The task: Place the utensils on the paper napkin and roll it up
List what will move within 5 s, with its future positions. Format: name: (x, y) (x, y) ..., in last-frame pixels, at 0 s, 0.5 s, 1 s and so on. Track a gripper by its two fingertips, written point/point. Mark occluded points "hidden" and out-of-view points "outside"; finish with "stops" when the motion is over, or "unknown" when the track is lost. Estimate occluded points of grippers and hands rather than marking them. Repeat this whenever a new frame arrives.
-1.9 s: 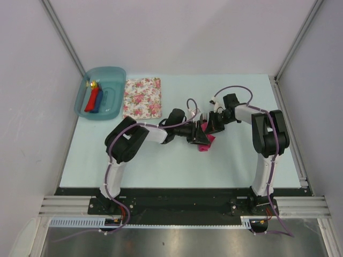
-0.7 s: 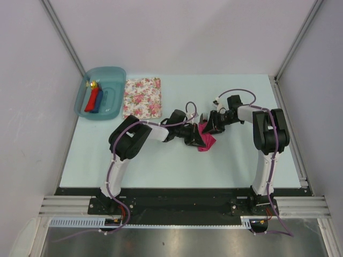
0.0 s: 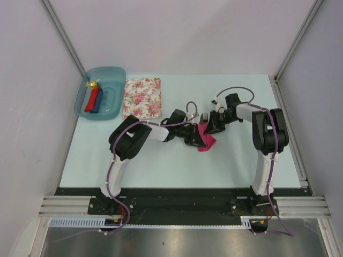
robot's right gripper: (205, 134)/(206, 134) (211, 133)/(214, 133) (208, 130)/(210, 130) (210, 140)/(212, 140) (207, 133)/(208, 134) (205, 140)/(206, 140) (206, 142)/(207, 142) (206, 142)/(207, 142) (206, 142)/(207, 142) (206, 142)/(207, 142) (208, 133)/(214, 135)

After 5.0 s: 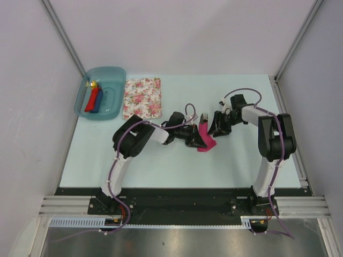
pink paper napkin: (205, 139) (205, 139) (205, 139) (203, 136) (200, 126) (197, 113) (189, 116) (182, 126) (179, 129) (178, 125) (178, 126)
metal fork: (204, 131) (204, 131) (203, 131) (200, 128) (198, 119) (194, 104) (186, 108) (178, 121) (174, 124) (174, 120) (174, 119)
metal knife: (202, 132) (202, 132) (200, 132) (199, 129) (196, 119) (192, 104) (183, 106) (174, 118) (170, 122) (170, 117) (169, 117)
robot's left gripper: (207, 147)/(207, 147) (207, 147)/(207, 147) (207, 147)/(207, 147) (201, 137)/(206, 135) (174, 110)/(185, 109) (160, 90)/(170, 96) (169, 108)/(172, 121) (179, 117)/(179, 129) (179, 121)/(179, 127) (179, 122)/(179, 129) (180, 122)/(179, 126)
robot's right gripper: (208, 134)/(213, 136) (205, 129)/(211, 131) (203, 131)/(204, 131) (202, 129)/(202, 129) (199, 119)/(199, 119) (196, 101)/(196, 101) (187, 105)/(187, 105) (177, 119)/(177, 119) (174, 122)/(174, 122) (173, 118)/(173, 118) (173, 117)/(173, 117)

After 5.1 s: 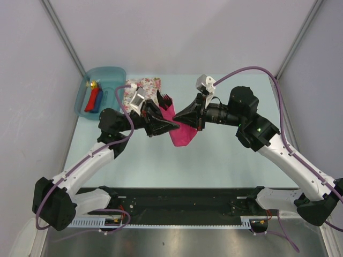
pink paper napkin: (178, 126) (176, 124) (174, 123) (174, 122) (172, 119) (172, 112) (172, 103) stops
metal fork: (174, 119) (172, 117) (171, 115) (171, 115) (171, 112) (172, 106) (170, 97) (170, 95) (169, 95) (169, 97) (169, 98)
metal knife: (169, 117) (167, 116) (166, 115) (166, 115) (167, 113) (167, 107) (166, 98) (166, 96) (165, 96) (165, 98) (165, 99)
robot's left gripper: (180, 122)/(180, 125) (179, 121)/(179, 121) (176, 120)/(176, 121) (176, 121)/(176, 122) (179, 119)/(179, 120) (180, 115)/(180, 116) (177, 103)/(177, 103) (177, 99)/(177, 100) (177, 100)/(177, 100) (178, 103)/(178, 104) (179, 104)/(179, 105)
robot's right gripper: (173, 117)/(173, 117) (173, 124)/(178, 109) (189, 129)/(193, 119) (190, 125)/(190, 125) (180, 119)/(180, 119) (172, 116)/(172, 116) (184, 111)/(188, 105) (183, 110)/(189, 100) (173, 116)/(177, 106) (172, 118)/(175, 109) (171, 118)/(174, 109)

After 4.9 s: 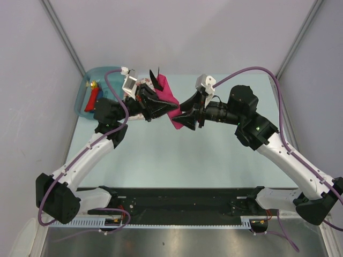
pink paper napkin: (169, 102) (171, 104) (172, 105) (172, 102) (170, 96) (170, 94) (170, 92) stops
metal fork: (169, 97) (170, 99) (171, 101) (171, 98) (171, 91) (171, 89) (171, 87) stops
metal knife: (165, 99) (167, 100) (167, 102) (168, 98) (167, 91) (167, 89) (167, 87) stops
robot's left gripper: (178, 104)/(178, 105) (180, 106)/(180, 107) (180, 106)/(180, 110) (170, 90)/(171, 103) (173, 92)/(174, 103) (174, 94)/(174, 99) (175, 96)/(175, 97) stops
robot's right gripper: (171, 118)/(174, 109) (171, 118)/(174, 110) (172, 116)/(172, 115) (172, 112)/(172, 112) (169, 108)/(169, 107) (169, 106)/(169, 106) (168, 104)/(168, 104) (169, 109)/(173, 100) (171, 110)/(176, 99) (167, 111)/(172, 101) (167, 107)/(167, 107)

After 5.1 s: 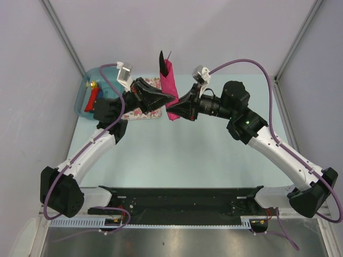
pink paper napkin: (170, 90) (170, 90) (169, 90) (164, 88) (139, 80) (115, 80) (104, 84) (106, 92) (108, 97) stops
metal fork: (171, 85) (171, 85) (170, 84) (165, 82) (141, 74) (117, 76) (105, 81) (108, 89) (110, 94) stops
metal knife: (167, 85) (167, 85) (166, 84) (162, 81) (138, 73) (115, 75) (104, 79) (106, 88) (108, 93) (109, 95) (109, 96)
robot's left gripper: (175, 96)/(175, 96) (174, 96)/(174, 100) (174, 98)/(174, 99) (168, 95)/(168, 95) (135, 82)/(135, 82) (109, 85)/(109, 85) (106, 93)/(106, 93) (108, 97)/(108, 97) (110, 101)/(110, 101) (108, 101)/(110, 101) (107, 100)/(111, 100)
robot's right gripper: (167, 108)/(168, 107) (168, 107)/(168, 106) (167, 107)/(167, 106) (164, 112)/(171, 100) (171, 105)/(181, 94) (169, 108)/(180, 97) stops

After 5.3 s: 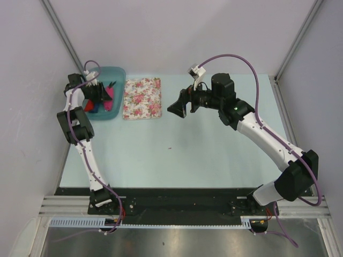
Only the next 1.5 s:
robot's left gripper: (106, 100)/(112, 99) (96, 96)/(106, 95) (89, 77)/(104, 77) (133, 96)/(150, 100)
robot's right gripper: (168, 109)/(179, 99) (171, 109)/(182, 99) (188, 103)/(199, 95) (210, 112)/(223, 110)

